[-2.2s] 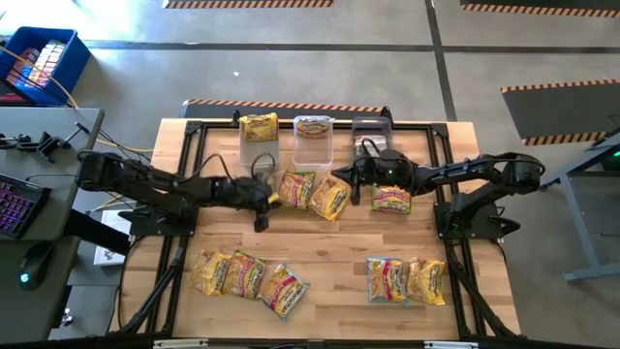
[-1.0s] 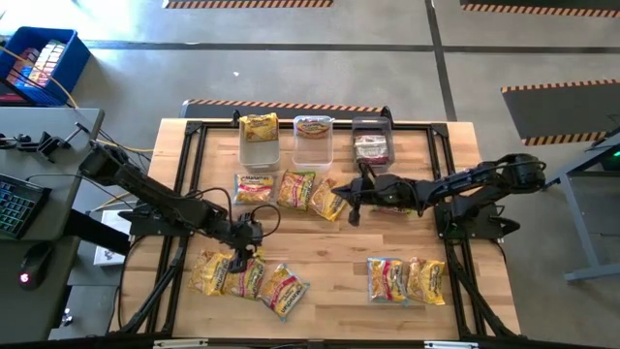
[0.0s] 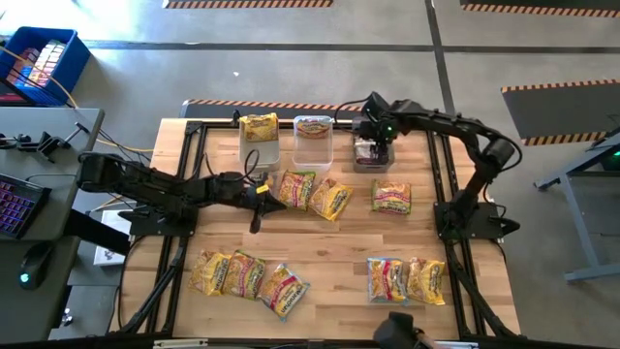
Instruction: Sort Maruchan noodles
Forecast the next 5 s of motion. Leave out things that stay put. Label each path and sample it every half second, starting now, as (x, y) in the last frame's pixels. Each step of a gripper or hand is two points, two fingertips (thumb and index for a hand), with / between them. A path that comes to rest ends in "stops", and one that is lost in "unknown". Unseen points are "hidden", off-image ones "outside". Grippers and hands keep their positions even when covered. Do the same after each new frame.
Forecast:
hand on the right: (414, 344)/(417, 332) (408, 344)/(410, 333) (403, 345)/(404, 334) (398, 346)/(401, 335) (397, 346)/(400, 335) outside outside outside (402, 341)/(406, 328) (403, 340)/(408, 327) (404, 346)/(409, 335)
robot's right gripper: (371, 153)/(373, 142) (367, 158)/(368, 150) (364, 159)/(365, 151) (364, 158)/(364, 153) (361, 149)/(361, 149) (362, 142)/(362, 142) (368, 157)/(370, 146) (368, 150)/(368, 149) (365, 137)/(365, 137) (365, 144)/(365, 142) (368, 156)/(368, 155)

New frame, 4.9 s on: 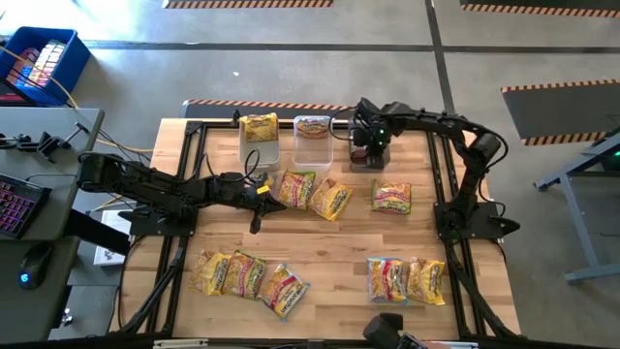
dark translucent plastic container: (369, 144) (369, 144) (365, 144) (361, 144) (358, 144) stops
green and pink noodle packet: (366, 149) (366, 149) (362, 144) (357, 139) (356, 128) (356, 126) (356, 126) (356, 132) (356, 146) (355, 144) (354, 137)
hand on the right: (405, 346)/(410, 336) (402, 344)/(407, 332) (400, 339)/(404, 327) (397, 334)/(402, 322) (395, 331)/(400, 317) (396, 322)/(402, 307) (394, 322)/(400, 306) (396, 328)/(402, 313) (403, 343)/(410, 333) (402, 341)/(407, 330) (399, 336)/(402, 323)
robot's right gripper: (368, 155)/(368, 155) (368, 153)/(368, 153) (363, 144)/(363, 144) (360, 135)/(360, 135) (357, 125)/(357, 125) (357, 118)/(358, 116) (354, 116)/(357, 108) (348, 134)/(351, 127) (358, 143)/(359, 141) (357, 162)/(357, 162) (358, 147)/(358, 147)

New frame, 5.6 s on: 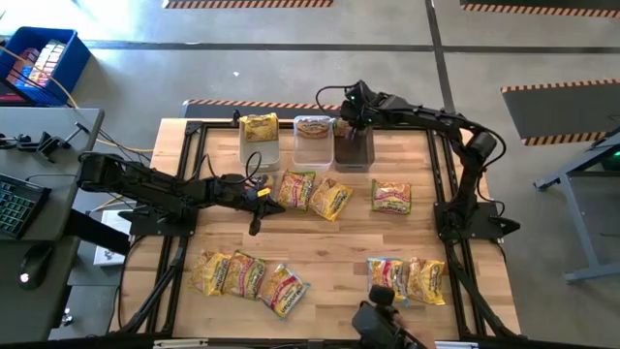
green and pink noodle packet: (244, 275) (244, 275) (244, 275) (244, 275) (244, 275) (245, 275) (246, 275) (263, 250) (291, 213) (286, 213) (293, 206)
robot's left gripper: (286, 211)/(286, 211) (286, 211)/(286, 211) (286, 211)/(286, 211) (282, 225)/(282, 225) (261, 245)/(259, 252) (260, 256)/(257, 266) (257, 260)/(257, 261) (270, 233)/(270, 233) (287, 204)/(287, 204) (289, 196)/(289, 196) (288, 195)/(288, 195)
robot's right gripper: (352, 119)/(352, 119) (352, 118)/(354, 115) (353, 111)/(356, 105) (363, 114)/(364, 113) (351, 153)/(351, 153) (350, 160)/(350, 160) (353, 162)/(353, 161) (348, 182)/(350, 176) (320, 202)/(323, 189) (297, 208)/(300, 195) (297, 207)/(301, 195)

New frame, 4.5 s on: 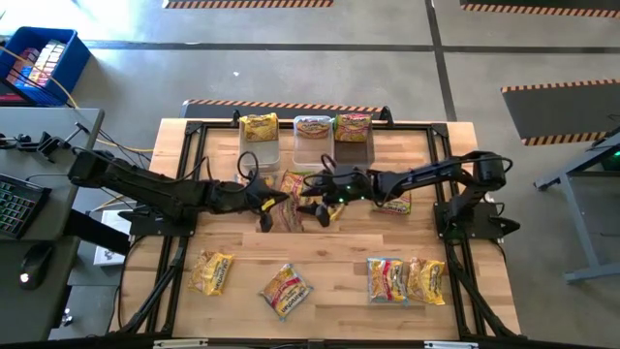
green and pink noodle packet: (286, 213) (293, 206) (297, 196) (300, 188) (310, 174) (345, 131) (351, 132) stops
hand on the right: outside outside outside outside outside outside (395, 329)/(394, 316) (390, 325)/(392, 312) (392, 334)/(395, 323) (395, 344)/(398, 333) outside
robot's left gripper: (289, 196)/(289, 196) (288, 195)/(288, 195) (290, 189)/(290, 189) (291, 188)/(292, 189) (279, 183)/(280, 190) (276, 186)/(276, 187) (275, 187)/(275, 187) (275, 188)/(275, 188) (275, 188)/(275, 188) (275, 188)/(275, 188) (280, 198)/(280, 198)
robot's right gripper: (297, 208)/(300, 195) (297, 207)/(301, 195) (295, 209)/(298, 195) (295, 203)/(297, 197) (318, 176)/(319, 171) (353, 133)/(353, 128) (355, 139)/(354, 135) (352, 135)/(353, 126) (348, 124)/(349, 113) (353, 122)/(353, 121) (347, 148)/(347, 148)

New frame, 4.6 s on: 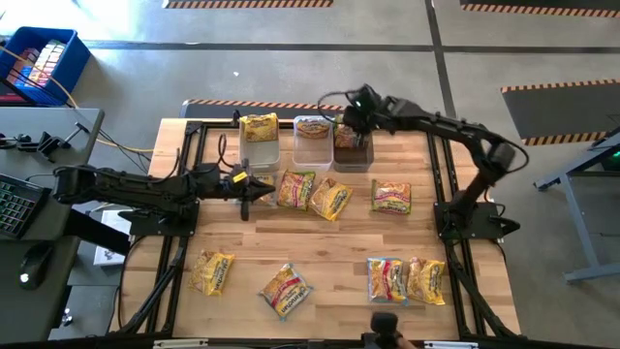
blue-edged noodle packet: (387, 280) (387, 280) (387, 280) (387, 280) (381, 279) (373, 276) (372, 274) (369, 277) (362, 281) stops
robot's left gripper: (276, 189)/(276, 189) (281, 199)/(281, 200) (285, 208)/(285, 212) (296, 216)/(296, 221) (300, 219)/(300, 224) (302, 221)/(302, 225) (300, 233)/(300, 238) (300, 235)/(300, 239) (302, 236)/(302, 240) (322, 251)/(320, 259) (342, 259)/(339, 268)
robot's right gripper: (352, 125)/(352, 124) (349, 154)/(349, 153) (361, 185)/(361, 185) (390, 247)/(390, 246) (388, 263)/(388, 263) (357, 249)/(357, 247) (390, 260)/(394, 249) (382, 268)/(385, 258) (366, 264)/(366, 263) (360, 260)/(360, 260) (359, 263)/(359, 263)

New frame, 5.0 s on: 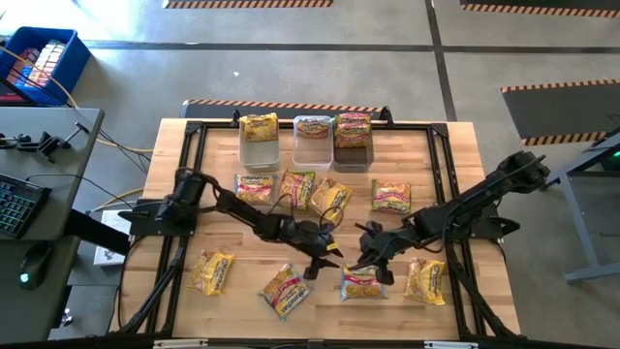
blue-edged noodle packet: (362, 281) (363, 281) (365, 281) (365, 278) (365, 275) (354, 282) (356, 280) (356, 276) (356, 272) (351, 268) (344, 263)
robot's left gripper: (342, 259)/(339, 268) (347, 262)/(343, 271) (349, 266)/(346, 272) (350, 264)/(350, 264) (350, 259)/(350, 259) (351, 258)/(351, 258) (350, 261)/(350, 261) (351, 258)/(351, 258) (351, 253)/(351, 253) (348, 245)/(348, 245) (319, 233)/(319, 233)
robot's right gripper: (359, 263)/(359, 263) (357, 264)/(357, 264) (357, 266)/(357, 262) (366, 265)/(367, 253) (365, 268)/(364, 255) (366, 280)/(364, 268) (365, 270)/(364, 258) (362, 276)/(359, 266) (359, 275)/(358, 267) (356, 269)/(355, 264) (352, 266)/(352, 262)

